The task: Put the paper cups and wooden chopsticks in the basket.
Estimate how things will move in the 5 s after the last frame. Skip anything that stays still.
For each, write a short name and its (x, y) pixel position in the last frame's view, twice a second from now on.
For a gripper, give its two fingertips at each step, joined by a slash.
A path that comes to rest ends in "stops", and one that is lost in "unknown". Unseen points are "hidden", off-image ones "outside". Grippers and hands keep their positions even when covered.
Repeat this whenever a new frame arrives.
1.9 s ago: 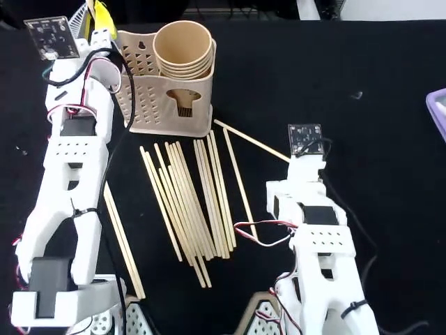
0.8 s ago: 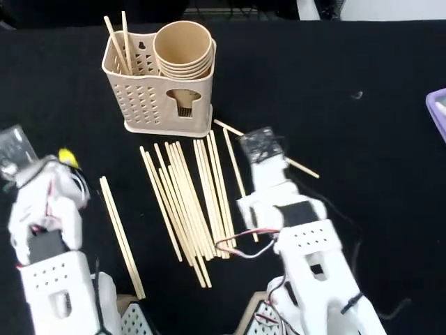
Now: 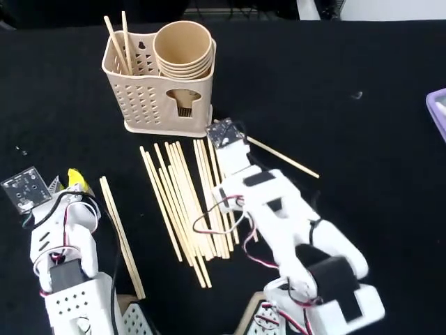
wooden chopstick: (240, 185) (232, 191) (259, 197) (268, 199) (265, 202) (265, 204) (265, 204) (266, 204) (261, 184) (229, 148) (170, 76)
wooden chopstick: (224, 187) (228, 190) (255, 198) (265, 200) (267, 201) (273, 201) (271, 200) (269, 200) (261, 187) (228, 149) (168, 78)
left gripper: (58, 176)/(71, 169) (56, 175)/(70, 168) (77, 170)/(89, 164) stops
right gripper: (225, 198)/(245, 191) (226, 198)/(235, 195) (258, 205)/(266, 200) (265, 207)/(276, 200) (261, 205)/(278, 195) (262, 202)/(281, 192) (263, 202)/(278, 193) (263, 201)/(275, 194) (262, 192)/(269, 187) (228, 157)/(237, 153) (163, 76)/(175, 73)

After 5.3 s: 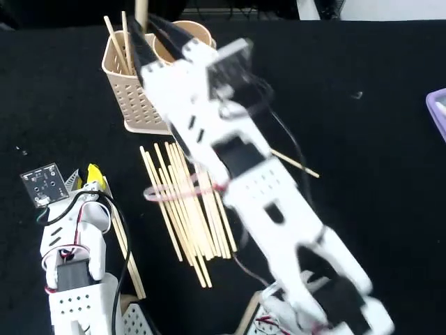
wooden chopstick: (142, 32) (123, 36) (126, 61) (127, 66) stops
wooden chopstick: (140, 33) (123, 36) (128, 59) (131, 61) stops
wooden chopstick: (266, 149) (266, 149) (266, 149) (266, 149) (266, 149) (266, 149) (266, 149) (267, 162) (268, 179) (240, 193) (227, 198)
right gripper: (132, 18)/(149, 16) (107, 8)/(119, 6) (120, 41)/(136, 36) (168, 86)/(185, 79) (258, 139)/(275, 130) (276, 157)/(290, 147) (282, 161)/(288, 154) (282, 176)/(287, 171) (282, 195)/(286, 190) (245, 203)/(252, 197) (226, 206)/(235, 199)

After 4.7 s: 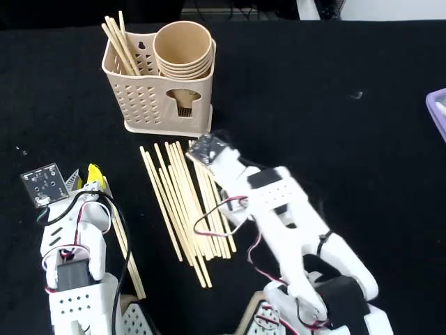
wooden chopstick: (226, 198) (227, 198) (227, 199) (227, 200) (227, 200) (231, 199) (251, 194) (247, 192) (216, 223) (213, 270) (217, 288)
wooden chopstick: (217, 195) (221, 195) (224, 195) (227, 195) (226, 196) (229, 195) (243, 182) (229, 160) (164, 128) (129, 74) (111, 33)
wooden chopstick: (212, 199) (216, 198) (220, 198) (224, 197) (224, 198) (226, 196) (241, 184) (228, 161) (162, 130) (128, 76) (110, 35)
right gripper: (226, 204)/(234, 198) (225, 207)/(236, 200) (223, 210)/(237, 201) (222, 213)/(238, 203) (226, 215)/(239, 207) (232, 212)/(240, 207) (245, 196)/(253, 191) (232, 179)/(241, 173) (165, 144)/(176, 138) (131, 95)/(143, 87) (98, 27)/(109, 19)

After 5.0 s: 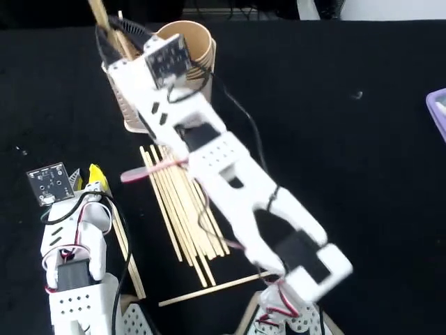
wooden chopstick: (217, 288) (217, 288) (217, 288) (217, 288) (217, 288) (217, 288) (217, 288) (216, 286) (215, 282) (209, 212) (165, 92)
wooden chopstick: (111, 33) (116, 29) (119, 44) (132, 59) stops
wooden chopstick: (110, 35) (115, 31) (118, 45) (128, 62) stops
wooden chopstick: (183, 228) (183, 228) (183, 228) (183, 228) (183, 228) (183, 228) (183, 228) (182, 227) (182, 225) (193, 213) (212, 194)
left gripper: (79, 168)/(92, 164) (79, 168)/(92, 164) (79, 168)/(92, 164) (79, 168)/(92, 164) (79, 168)/(92, 164) (77, 169)/(89, 164) (65, 170)/(77, 164) (41, 176)/(51, 166) stops
right gripper: (98, 27)/(109, 19) (100, 15)/(111, 8) (107, 38)/(119, 30) (127, 56)/(146, 48) (185, 154)/(200, 145) (212, 248)/(217, 233) (209, 286)/(208, 269) (212, 289)/(210, 275) (212, 285)/(210, 278) (201, 213)/(204, 207) (161, 91)/(170, 86)

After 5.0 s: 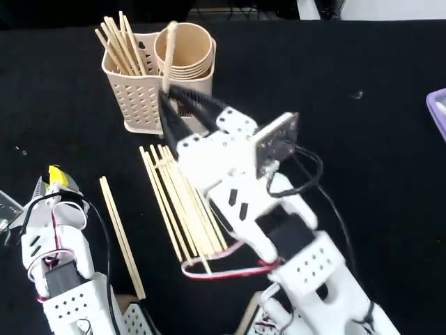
wooden chopstick: (165, 92) (142, 48) (129, 30) (132, 52) (133, 61) stops
wooden chopstick: (212, 194) (214, 198) (215, 201) (215, 201) (215, 201) (214, 202) (216, 193) (198, 152) (149, 73) (118, 33) (121, 56)
right gripper: (161, 91)/(170, 86) (134, 34)/(143, 32) (125, 18)/(136, 16) (145, 63)/(160, 58) (184, 167)/(197, 157) (202, 201)/(210, 192) (211, 195)/(217, 188) (194, 151)/(200, 146) (139, 58)/(147, 55) (105, 17)/(114, 13) (116, 53)/(128, 46)

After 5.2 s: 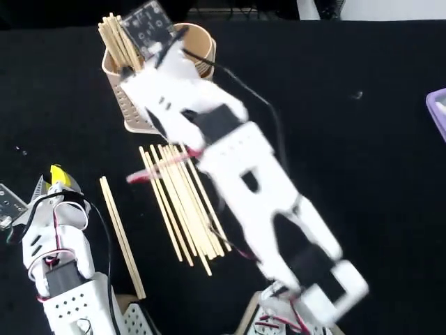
wooden chopstick: (206, 196) (206, 196) (206, 196) (206, 196) (206, 195) (207, 195) (184, 176) (139, 138) (95, 47) (117, 28) (123, 47)
wooden chopstick: (199, 200) (199, 200) (199, 200) (199, 201) (203, 200) (206, 198) (184, 179) (139, 141) (94, 50) (116, 31) (120, 56)
wooden chopstick: (194, 200) (194, 200) (194, 200) (194, 200) (198, 198) (205, 199) (211, 204) (217, 212) stops
right gripper: (123, 68)/(139, 60) (172, 152)/(187, 144) (190, 187)/(207, 179) (190, 192)/(207, 184) (193, 190)/(205, 184) (197, 191)/(204, 185) (176, 177)/(183, 171) (130, 139)/(139, 132) (75, 33)/(87, 23) (101, 10)/(113, 1) (131, 76)/(145, 68)

